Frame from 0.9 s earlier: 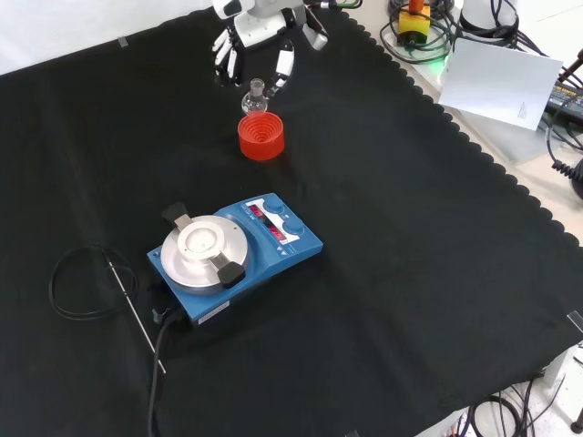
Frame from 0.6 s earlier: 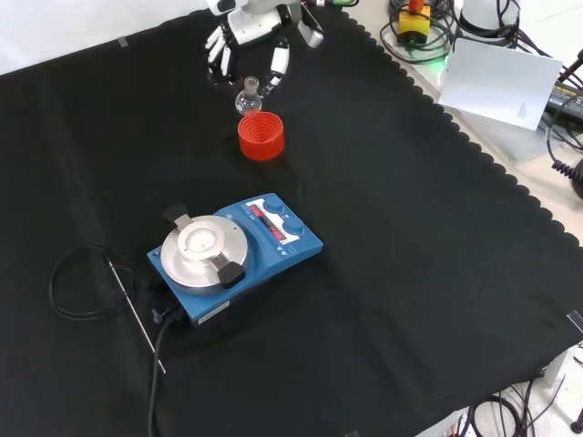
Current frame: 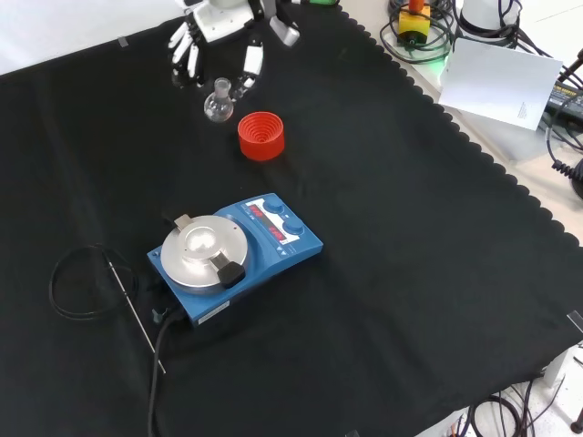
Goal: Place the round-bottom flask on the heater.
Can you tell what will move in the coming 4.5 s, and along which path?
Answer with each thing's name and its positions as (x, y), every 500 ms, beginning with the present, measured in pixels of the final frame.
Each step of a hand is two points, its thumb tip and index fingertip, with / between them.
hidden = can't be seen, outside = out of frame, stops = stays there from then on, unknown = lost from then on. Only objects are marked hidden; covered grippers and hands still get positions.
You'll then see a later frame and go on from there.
clear glass round-bottom flask: (219, 103) (210, 137) (218, 172) (216, 195) (214, 207) (210, 215) (206, 223) (203, 230) (201, 232) (199, 235)
five-fingered robot hand: (234, 96)/(207, 90) (226, 130)/(197, 124) (234, 165)/(204, 162) (233, 187)/(202, 185) (230, 199)/(199, 198) (225, 206)/(194, 206) (221, 213)/(191, 215) (219, 220)/(189, 223) (216, 222)/(187, 225) (210, 222)/(168, 231)

